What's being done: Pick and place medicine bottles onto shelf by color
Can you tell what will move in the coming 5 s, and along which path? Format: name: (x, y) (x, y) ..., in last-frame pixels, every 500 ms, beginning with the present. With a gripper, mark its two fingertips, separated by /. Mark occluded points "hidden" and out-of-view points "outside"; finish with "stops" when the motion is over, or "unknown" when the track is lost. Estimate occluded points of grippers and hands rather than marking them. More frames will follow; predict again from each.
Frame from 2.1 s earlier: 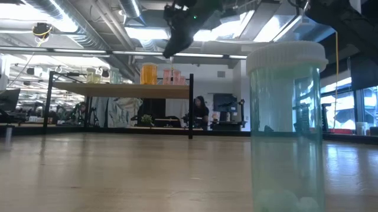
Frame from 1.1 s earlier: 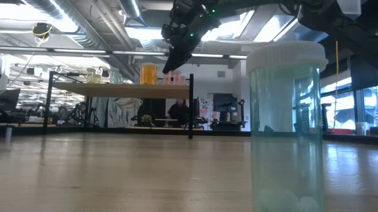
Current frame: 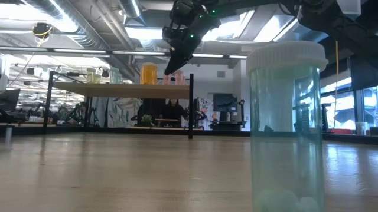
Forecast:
pink medicine bottle: (167, 77) (167, 77) (167, 77) (167, 77) (167, 77) (167, 77) (169, 76) (171, 76) stops
robot's right gripper: (165, 74)/(167, 75) (165, 74)/(167, 75) (165, 72)/(166, 73) (166, 72)/(167, 73) (166, 72)/(167, 73) (166, 72)/(167, 73) (169, 72)/(170, 73) (172, 71)/(173, 73) (175, 73)/(176, 74) stops

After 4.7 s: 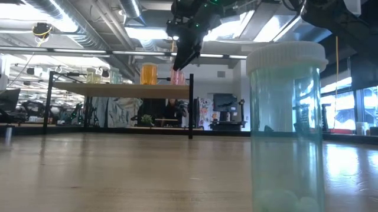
robot's right gripper: (176, 74)/(177, 76) (176, 77)/(179, 79) (181, 78)/(183, 80) (187, 67)/(190, 68) (193, 11)/(195, 18) outside outside outside outside outside outside/(278, 8)

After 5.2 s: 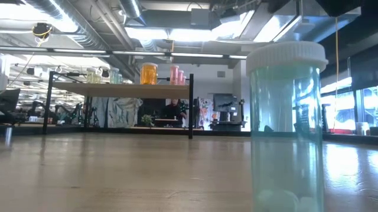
robot's left gripper: outside outside outside outside outside outside outside outside (125, 4)/outside (146, 30)/outside (195, 59)/(167, 13)
robot's right gripper: outside/(282, 8) outside/(325, 15) outside/(326, 21) (247, 4)/(322, 49) outside/(310, 41) outside/(354, 7) outside outside outside outside outside

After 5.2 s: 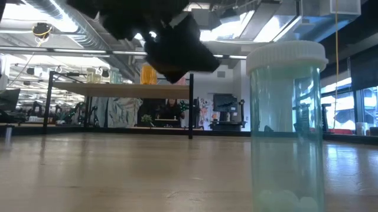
green medicine bottle with white cap: (287, 133) (287, 133) (287, 133) (287, 133) (287, 133) (287, 133) (289, 132) (299, 132) (301, 132) stops
robot's left gripper: (207, 70)/(177, 20) (227, 72)/(200, 15) (227, 102)/(208, 61) (226, 93)/(199, 44) (228, 93)/(203, 45) (225, 86)/(191, 31) (261, 82)/(235, 11) (292, 95)/(280, 24) (280, 116)/(270, 65) (278, 118)/(266, 72) (274, 125)/(261, 84)

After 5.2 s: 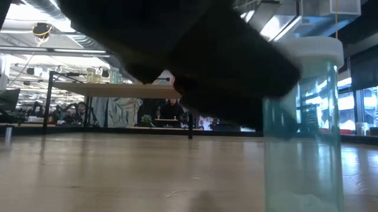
green medicine bottle with white cap: (302, 132) (302, 132) (302, 132) (302, 132) (302, 132) (303, 132) (303, 133) (303, 130) (294, 81) (262, 39) (230, 23)
robot's left gripper: (274, 135)/(262, 99) (285, 124)/(269, 76) (292, 108)/(273, 59) (292, 107)/(277, 68) (290, 111)/(278, 80) (289, 108)/(282, 89) (290, 113)/(287, 97) (291, 108)/(288, 92) (294, 80)/(293, 58) (257, 43)/(253, 26) (235, 9)/outside

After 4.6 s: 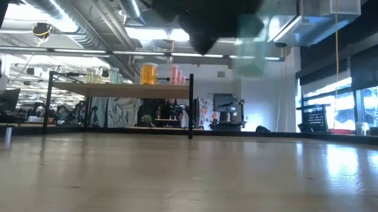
green medicine bottle with white cap: (255, 32) (223, 20) (198, 26) (181, 31) (159, 21) (128, 23) (107, 34) (96, 48) (104, 53) (107, 62) (108, 71)
robot's left gripper: (260, 31)/(257, 14) (227, 10)/outside (201, 24)/(201, 15) (188, 26)/(189, 20) (165, 18)/(167, 13) (132, 17)/(135, 14) (110, 24)/(114, 22) (99, 39)/(102, 38) (107, 46)/(110, 45) (109, 56)/(112, 56) (109, 65)/(113, 65)

